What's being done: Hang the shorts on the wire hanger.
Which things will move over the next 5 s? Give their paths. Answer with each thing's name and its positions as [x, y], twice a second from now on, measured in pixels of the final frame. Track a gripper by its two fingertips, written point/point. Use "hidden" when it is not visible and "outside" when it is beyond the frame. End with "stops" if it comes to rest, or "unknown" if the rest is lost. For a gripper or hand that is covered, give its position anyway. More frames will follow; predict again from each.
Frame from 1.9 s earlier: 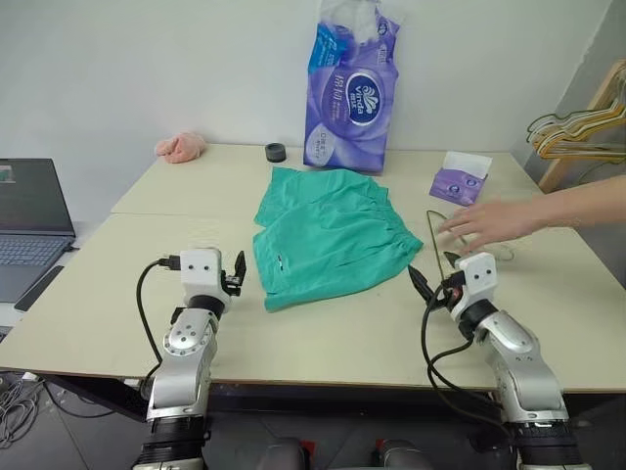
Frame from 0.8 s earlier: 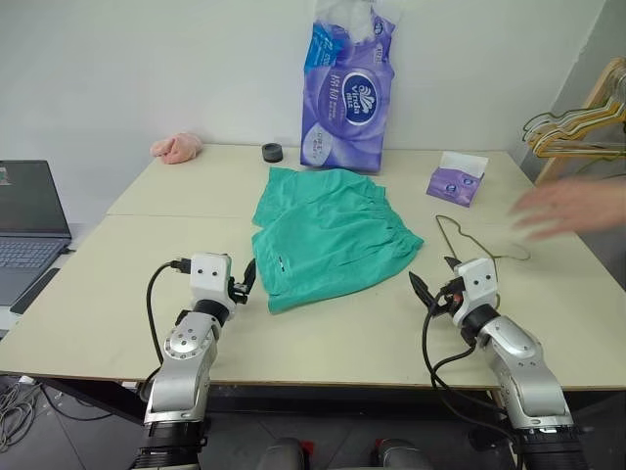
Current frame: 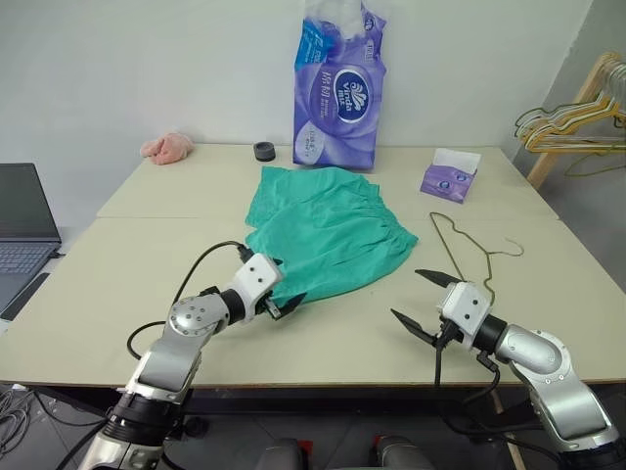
green shorts: [324, 234] [321, 233] [319, 231] [308, 213] [302, 215] [292, 226] [309, 267] [333, 302] [342, 319] [346, 317] [349, 317]
green wire hanger: [473, 256] [471, 255] [468, 254] [457, 251] [453, 249] [451, 248] [457, 248] stops
left gripper: [283, 261]/[307, 293] [289, 277]/[307, 301] [290, 291]/[293, 294] [269, 228]/[272, 235] [264, 245]/[267, 250] [254, 288]/[256, 291] [260, 356]/[262, 360] [261, 403]/[263, 407] [254, 435]/[256, 439] [264, 432]/[247, 462] [308, 318]/[304, 362]
right gripper: [390, 308]/[415, 271] [377, 322]/[393, 277] [396, 294]/[412, 254] [400, 262]/[405, 228] [369, 254]/[372, 233] [355, 245]/[357, 237] [390, 289]/[391, 284] [427, 345]/[428, 342] [443, 377]/[443, 373] [452, 387]/[442, 359] [434, 328]/[442, 292]

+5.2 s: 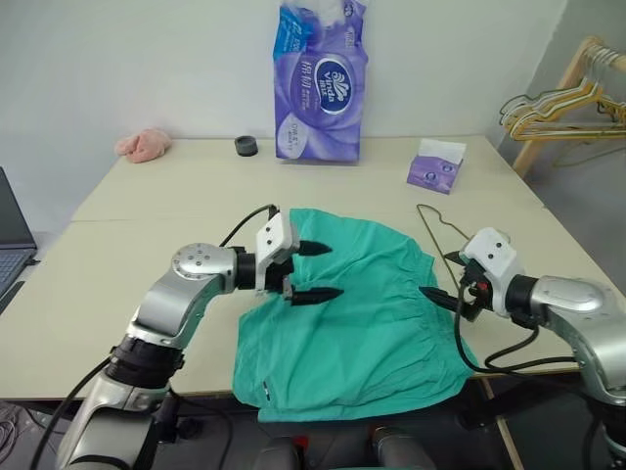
green shorts: [349, 319] [343, 320] [337, 319] stops
green wire hanger: [462, 249] [454, 246] [444, 246] [433, 245] [451, 214] [411, 187] [349, 200] [330, 204] [330, 206] [325, 200] [333, 237]
left gripper: [333, 249]/[344, 291] [310, 238]/[319, 278] [317, 240]/[323, 282] [319, 233]/[327, 275] [296, 202]/[314, 237] [261, 183]/[282, 208] [278, 218]/[291, 246] [290, 242]/[299, 267] [298, 256]/[300, 260] [296, 255]/[297, 259] [288, 268]/[289, 272]
right gripper: [419, 287]/[443, 256] [451, 278]/[475, 253] [457, 281]/[471, 263] [462, 275]/[466, 271] [486, 250]/[488, 247] [466, 213]/[468, 209] [423, 193]/[424, 188] [407, 194]/[408, 189] [409, 191]/[411, 186] [393, 209]/[404, 184] [406, 264]/[415, 228]

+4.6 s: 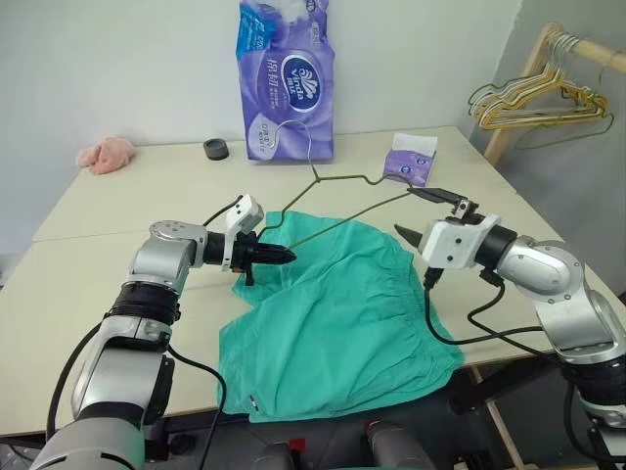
green wire hanger: [325, 200] [335, 246] [344, 267] [350, 267] [351, 270] [376, 272] [407, 275] [461, 300] [477, 314] [477, 327] [475, 324]
left gripper: [295, 254]/[297, 258] [286, 271]/[287, 276] [286, 278]/[287, 283] [292, 277]/[292, 281] [293, 277]/[294, 282] [276, 251]/[280, 263] [255, 219]/[263, 240] [287, 244]/[292, 266] [305, 252]/[309, 276] [312, 258]/[315, 282] [313, 260]/[316, 285]
right gripper: [394, 224]/[407, 189] [409, 274]/[417, 238] [397, 310]/[400, 275] [386, 311]/[392, 280] [385, 301]/[388, 291] [411, 309]/[413, 304] [444, 322]/[445, 318] [481, 362]/[483, 358] [484, 381]/[486, 377] [485, 395]/[487, 391] [483, 392]/[485, 388]

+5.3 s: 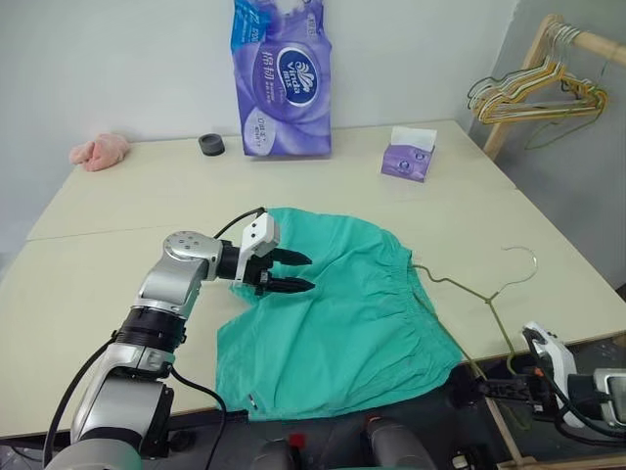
green shorts: [332, 316] [326, 312] [319, 312] [314, 310] [309, 308] [306, 315] [302, 320] [301, 318] [302, 318] [294, 320] [293, 319]
green wire hanger: [468, 321] [435, 287] [414, 270] [397, 252] [379, 235] [364, 246] [350, 255] [342, 254] [345, 258] [330, 238] [329, 230]
left gripper: [313, 261]/[316, 286] [309, 254]/[315, 277] [299, 220]/[308, 245] [286, 187]/[301, 212] [274, 154]/[294, 180] [291, 190]/[298, 228] [309, 230]/[304, 275] [300, 259]/[302, 264] [303, 266]/[305, 270] [289, 254]/[291, 258] [288, 249]/[290, 253]
right gripper: [477, 389]/[479, 385] [439, 351]/[441, 347] [424, 330]/[426, 326] [413, 308]/[415, 304] [402, 285]/[404, 281] [397, 284]/[399, 280] [391, 281]/[393, 277] [388, 279]/[390, 275] [424, 278]/[433, 236] [408, 307]/[432, 284] [378, 310]/[399, 297]

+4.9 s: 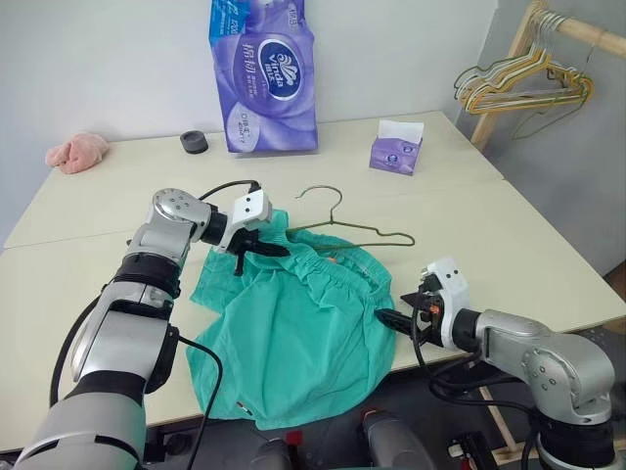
green shorts: [293, 319] [293, 317] [341, 315] [344, 313] stops
green wire hanger: [330, 232] [329, 220] [338, 211] [333, 232] [334, 242] [340, 245] [348, 247] [352, 250] [355, 253] stops
left gripper: [289, 251]/[291, 255] [288, 244]/[290, 248] [296, 245]/[298, 249] [287, 249]/[289, 253] [290, 253]/[292, 256] [300, 256]/[302, 259] [308, 259]/[309, 263] [312, 260]/[314, 263] stops
right gripper: [375, 312]/[400, 297] [391, 302]/[393, 298] [444, 262]/[446, 258] [443, 259]/[445, 255] [414, 248]/[416, 244] [389, 243]/[391, 239] [408, 254]/[421, 231] [425, 268]/[439, 242] [406, 272]/[419, 243] [397, 280]/[411, 250] [409, 277]/[425, 244]

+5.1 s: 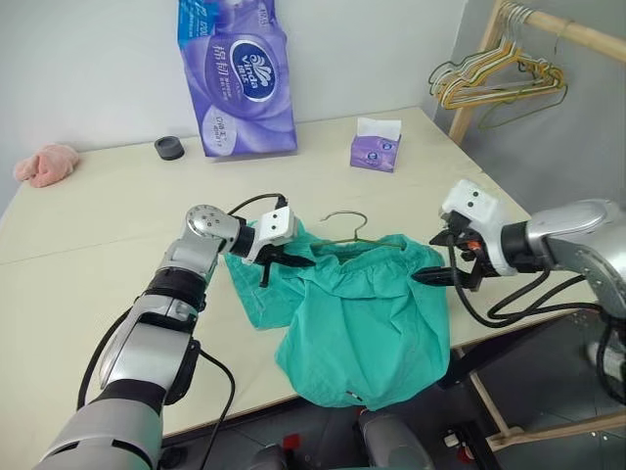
green shorts: [348, 312] [348, 313] [348, 313] [348, 308] [348, 303] [351, 297] [368, 293] [438, 296] [534, 292] [583, 275] [602, 269]
green wire hanger: [355, 255] [360, 256] [359, 258] [359, 244] [359, 230] [368, 217] [403, 210] hidden hidden hidden hidden
left gripper: [314, 260]/[316, 264] [319, 261]/[321, 265] [318, 262]/[320, 266] [305, 238]/[310, 248] [292, 213]/[301, 229] [287, 196]/[299, 216] [310, 219]/[315, 244] [374, 222]/[374, 255] [447, 227]/[444, 268] [500, 214]/[495, 260] [555, 196]/[547, 250]
right gripper: [411, 276]/[428, 243] [409, 281]/[425, 250] [405, 275]/[410, 267] [408, 270]/[412, 264] [411, 265]/[414, 260] [418, 262]/[421, 258] [441, 270]/[443, 266] outside outside outside outside

